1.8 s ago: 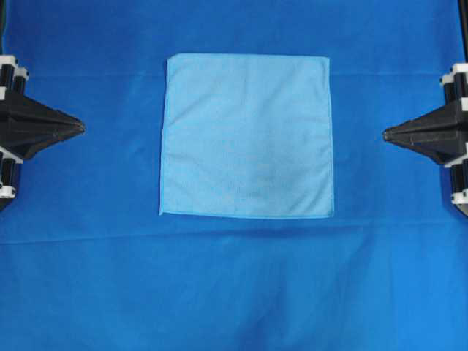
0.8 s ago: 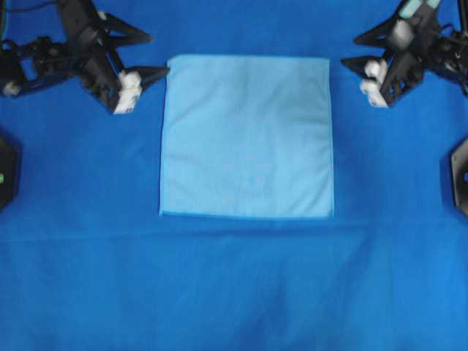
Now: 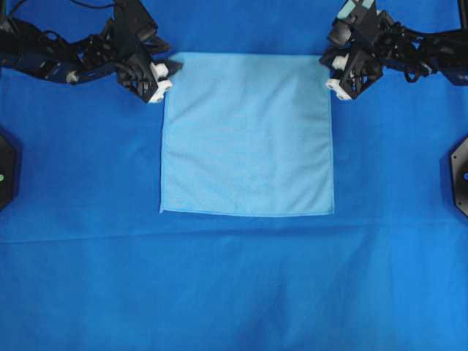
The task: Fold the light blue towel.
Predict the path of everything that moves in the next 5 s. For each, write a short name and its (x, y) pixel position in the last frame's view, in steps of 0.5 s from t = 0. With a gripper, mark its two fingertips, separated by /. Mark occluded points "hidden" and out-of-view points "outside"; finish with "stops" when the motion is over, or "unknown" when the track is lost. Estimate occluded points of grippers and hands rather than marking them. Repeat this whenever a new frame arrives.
light blue towel: (247, 135) (248, 133) (249, 131) (248, 155) (248, 163) (247, 171) (247, 174) (247, 174) (247, 174) (247, 174) (250, 164)
robot's left gripper: (170, 48)/(182, 65) (177, 56)/(178, 59) (175, 53)/(177, 55) (169, 109)/(170, 112) (171, 186)/(171, 190) (171, 196)/(171, 199) (173, 179)/(170, 218) (171, 126)/(176, 162) (176, 117)/(183, 143) (172, 134)/(175, 149) (175, 139)/(176, 143)
robot's right gripper: (317, 64)/(330, 43) (320, 58)/(327, 48) (323, 52)/(329, 41) (322, 106)/(327, 94) (326, 173)/(329, 161) (324, 194)/(327, 182) (323, 213)/(330, 174) (321, 143)/(337, 107) (317, 147)/(333, 113) (318, 150)/(327, 127) (320, 146)/(325, 134)

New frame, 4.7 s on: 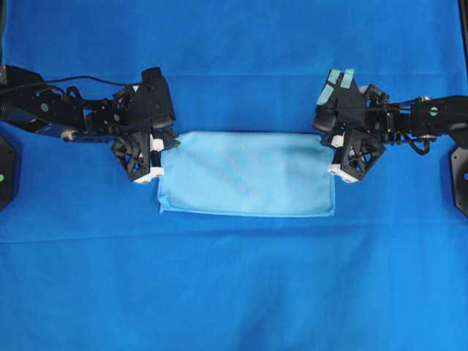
light blue towel: (247, 174) (253, 155) (258, 135) (262, 137) (285, 117) (277, 108) (314, 113) (328, 123) (289, 134) (277, 138) (265, 143)
robot's left gripper: (174, 139)/(175, 143) (171, 137)/(172, 141) (173, 124)/(173, 128) (180, 136)/(181, 140) (245, 175)/(245, 180) (282, 184)/(282, 189) (333, 190)/(333, 195) (339, 196)/(339, 201) (268, 204)/(269, 208) (264, 201)/(265, 210) (246, 185)/(251, 228)
robot's right gripper: (320, 147)/(325, 135) (324, 140)/(329, 128) (347, 120)/(352, 106) (344, 103)/(351, 90) (314, 38)/(322, 24) (275, 15)/(283, 1) (319, 27)/(327, 13) (317, 36)/(325, 23) (262, 47)/(267, 34) (255, 54)/(261, 38) (255, 68)/(268, 28)

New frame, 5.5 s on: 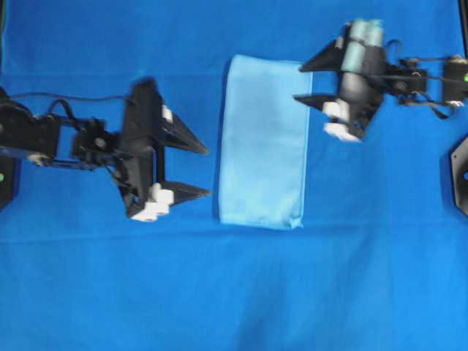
light blue towel: (265, 143) (265, 143) (265, 143) (265, 143) (265, 143) (265, 142) (265, 141) (265, 149) (265, 160) (265, 170) (265, 173)
robot's left gripper: (207, 150)/(209, 197) (149, 93)/(154, 141) (140, 95)/(145, 142) (196, 60)/(209, 102) (223, 39)/(241, 73) (232, 53)/(241, 71) (238, 68)/(239, 71) (240, 60)/(242, 63) (244, 87)/(244, 92) (230, 166)/(230, 170) (228, 194)/(227, 198)
robot's right gripper: (290, 106)/(300, 61) (347, 122)/(356, 75) (346, 129)/(355, 83) (318, 86)/(334, 46) (297, 77)/(313, 42) (295, 76)/(308, 49) (298, 70)/(304, 59) (300, 55)/(306, 43) (304, 88)/(310, 74) (309, 155)/(313, 140) (305, 181)/(308, 168)

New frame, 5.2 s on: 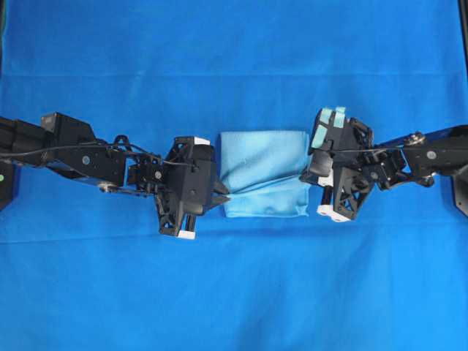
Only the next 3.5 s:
robot's left gripper: (228, 195)/(227, 199) (228, 179)/(221, 221) (200, 165)/(192, 209) (123, 142)/(114, 191) (73, 123)/(70, 169) stops
robot's right gripper: (304, 182)/(308, 169) (299, 202)/(307, 163) (330, 170)/(341, 124) (379, 152)/(389, 104) (395, 149)/(404, 104) stops

